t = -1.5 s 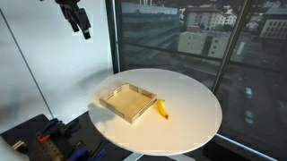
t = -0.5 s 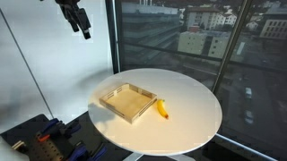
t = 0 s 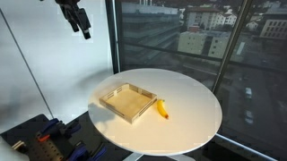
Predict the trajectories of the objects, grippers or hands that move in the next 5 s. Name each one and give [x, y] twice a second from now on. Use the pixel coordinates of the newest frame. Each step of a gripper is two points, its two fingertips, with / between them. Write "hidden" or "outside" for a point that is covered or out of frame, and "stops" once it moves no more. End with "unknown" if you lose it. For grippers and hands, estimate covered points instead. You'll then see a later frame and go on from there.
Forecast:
gripper: [87, 39]/[77, 33] [87, 40]/[77, 33] [87, 43]/[77, 36] [93, 42]/[83, 37] [100, 42]/[90, 37] [111, 42]/[100, 37] [121, 44]/[107, 39] [130, 48]/[114, 43] [135, 56]/[119, 52] [146, 59]/[131, 54] [154, 66]/[139, 61]

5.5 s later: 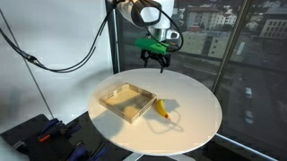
gripper: [161, 72]/[146, 67] [164, 75]/[149, 70] [163, 75]/[149, 70] [163, 75]/[149, 70] [164, 73]/[150, 68] [173, 72]/[158, 68] [180, 72]/[165, 69] [182, 76]/[167, 73] [182, 77]/[166, 73] [180, 79]/[164, 76] [178, 81]/[163, 80]

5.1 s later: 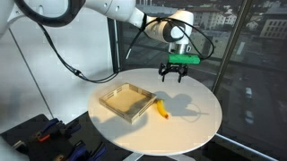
gripper: [178, 82]/[163, 81] [177, 87]/[163, 86] stops

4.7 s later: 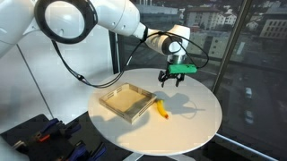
gripper: [176, 86]/[163, 86] [175, 88]/[162, 88] [174, 91]/[161, 92] [173, 95]/[161, 96] [171, 97]/[158, 98] [169, 101]/[156, 102] [168, 103]/[156, 104] [167, 105]/[154, 106] [168, 104]/[155, 105] [168, 105]/[156, 107] [168, 107]/[156, 109]

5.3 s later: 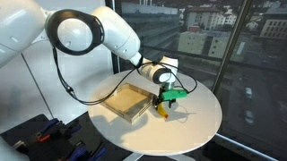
yellow banana: [162, 109] [162, 109] [164, 109] [165, 109] [167, 106] [168, 101] [166, 100] [163, 98] [157, 96] [152, 96] [149, 96]
gripper: [169, 107]/[157, 109] [170, 108]/[157, 110] [167, 110]/[160, 111] [166, 110]/[161, 110] [168, 107]/[163, 107] [170, 102]/[165, 103] [168, 101]/[162, 102] [165, 98]/[159, 99] [158, 98]/[153, 98] [152, 97]/[146, 98] [150, 98]/[145, 98]

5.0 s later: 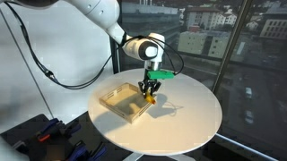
yellow banana: [149, 96] [149, 96] [149, 95] [147, 91] [142, 89] [137, 87] [134, 88] [134, 88] [134, 88] [133, 91] [132, 94]
gripper: [150, 98]/[145, 98] [150, 98]/[145, 98] [150, 98]/[145, 98] [148, 92]/[143, 92] [143, 88]/[138, 89] [138, 87]/[133, 88] [134, 87]/[130, 88] [134, 87]/[130, 89] [134, 88]/[130, 89] [133, 90]/[129, 92] [132, 93]/[128, 95]

